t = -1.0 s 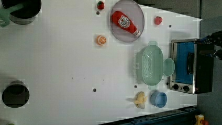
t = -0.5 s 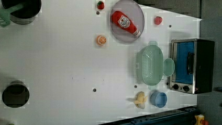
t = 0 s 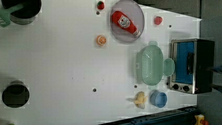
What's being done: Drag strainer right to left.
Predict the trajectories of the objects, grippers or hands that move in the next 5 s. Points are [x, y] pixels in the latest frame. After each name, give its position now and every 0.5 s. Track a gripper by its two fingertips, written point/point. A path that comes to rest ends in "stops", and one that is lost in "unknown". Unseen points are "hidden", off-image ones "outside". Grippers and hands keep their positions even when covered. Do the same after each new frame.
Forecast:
green oval strainer: [152, 65] [152, 65] [152, 65] [149, 65] [145, 65] [140, 65] [132, 67] [123, 67] [114, 67] [107, 67] [102, 67]
black robot gripper: [206, 69]/[211, 85] [157, 65]/[162, 79] [147, 59]/[149, 72] [141, 58]/[143, 72] [136, 58]/[138, 73] [131, 59]/[132, 73] [122, 59]/[122, 74] [113, 58]/[113, 74] [104, 57]/[103, 74] [97, 58]/[97, 75] [93, 61]/[95, 78]

